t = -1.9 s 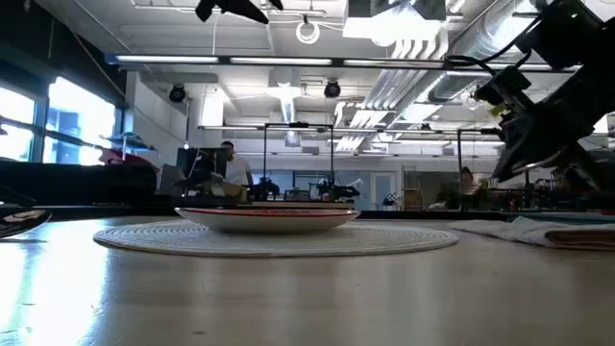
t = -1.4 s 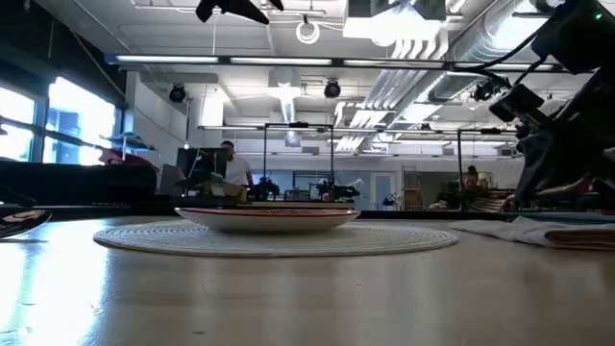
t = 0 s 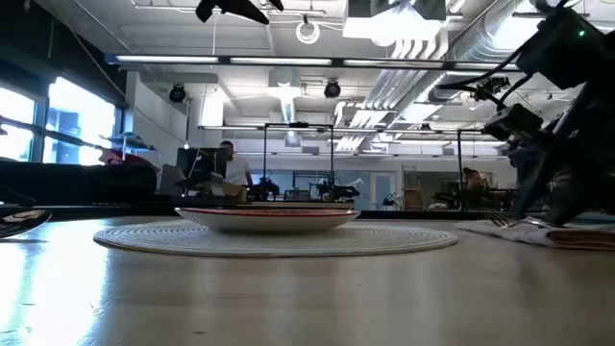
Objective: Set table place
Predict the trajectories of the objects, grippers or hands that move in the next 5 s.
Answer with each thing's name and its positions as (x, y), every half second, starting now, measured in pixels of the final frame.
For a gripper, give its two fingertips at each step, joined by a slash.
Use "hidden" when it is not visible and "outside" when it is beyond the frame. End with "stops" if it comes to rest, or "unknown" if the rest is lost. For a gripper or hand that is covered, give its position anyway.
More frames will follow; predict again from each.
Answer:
silver spoon: (17, 224) (17, 224) (17, 224) (17, 224) (18, 224) (21, 225) (47, 225) (73, 225) (99, 225) (92, 224) (84, 222)
left gripper: (269, 24)/(283, 11) (226, 52)/(243, 39) (127, 91)/(152, 80) (10, 148)/(42, 138) (0, 196)/(19, 188) (0, 229)/(8, 225) (36, 228)/(45, 225) (72, 227)/(83, 225) (108, 227)/(120, 225) (87, 220)/(107, 220) (66, 213)/(93, 215)
right gripper: (515, 217)/(550, 225) (502, 166)/(527, 180) (484, 132)/(502, 148) (462, 127)/(477, 140) (452, 126)/(466, 139) (449, 122)/(462, 137) (446, 119)/(459, 135) (443, 116)/(456, 133) (440, 112)/(454, 131) (436, 110)/(449, 128) (432, 108)/(444, 125)

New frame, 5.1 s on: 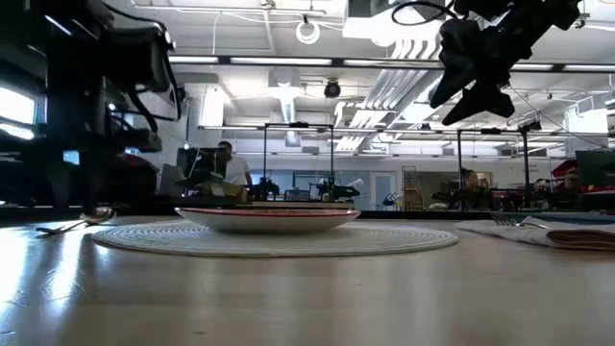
silver spoon: (83, 222) (86, 223) (95, 223) (108, 224) stops
silver table knife: hidden hidden hidden hidden hidden hidden hidden hidden (13, 230) (35, 230) (79, 227)
left gripper: (61, 211)/(90, 214) (73, 227)/(92, 227) (86, 228)/(102, 227) (103, 229)/(117, 227) (98, 229)/(118, 226) (23, 186)/(68, 177) (3, 194)/(33, 188) (0, 218)/(6, 215) (0, 226)/(0, 225) (46, 228)/(50, 227) (101, 224)/(107, 223)

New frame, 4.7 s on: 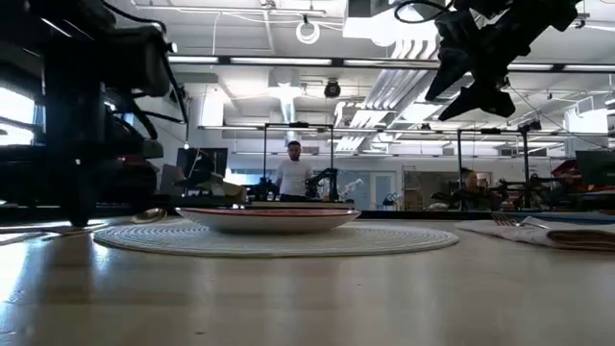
silver table knife: (50, 230) (98, 225) (93, 227) (88, 229) stops
left gripper: (76, 228)/(83, 227) (117, 222)/(124, 221) (141, 196)/(147, 194) (165, 170)/(171, 168) (179, 154)/(184, 152) stops

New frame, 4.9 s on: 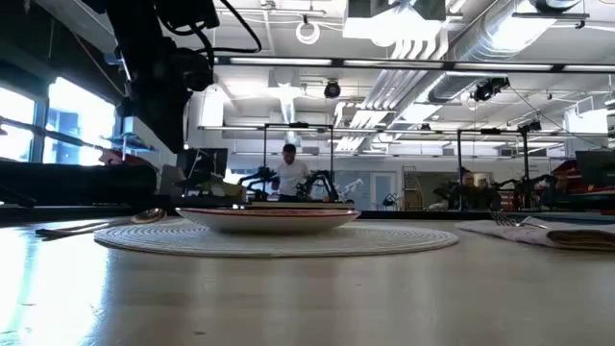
orange cup: hidden (604, 43) (447, 157) (435, 180) (429, 194) stops
left gripper: (176, 154)/(183, 152) (176, 154)/(183, 152) (178, 154)/(184, 152) (178, 153)/(185, 151) (179, 152)/(185, 150) (186, 109)/(192, 106) (140, 49)/(146, 46) (129, 82)/(134, 77) (146, 99)/(151, 93) (169, 107)/(173, 100) (171, 125)/(174, 117)
right gripper: outside outside (455, 130)/(467, 132) (443, 158)/(453, 159) (434, 165)/(445, 167) (440, 103)/(451, 107) (484, 58)/(490, 69) (472, 84)/(475, 91) (465, 108)/(468, 115) (463, 129)/(467, 135) (465, 138)/(469, 143)

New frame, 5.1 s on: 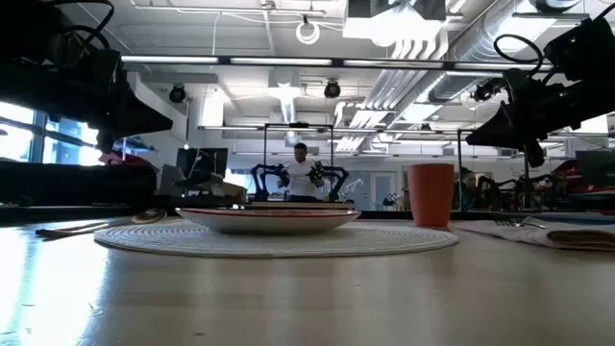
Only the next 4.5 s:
left gripper: (170, 129)/(173, 121) (170, 129)/(173, 121) (170, 129)/(173, 121) (170, 129)/(173, 121) (168, 123)/(171, 115) (163, 106)/(166, 99) (160, 86)/(161, 80) stops
right gripper: (465, 139)/(469, 144) (471, 113)/(473, 119) (471, 98)/(474, 105) (472, 89)/(475, 97) stops

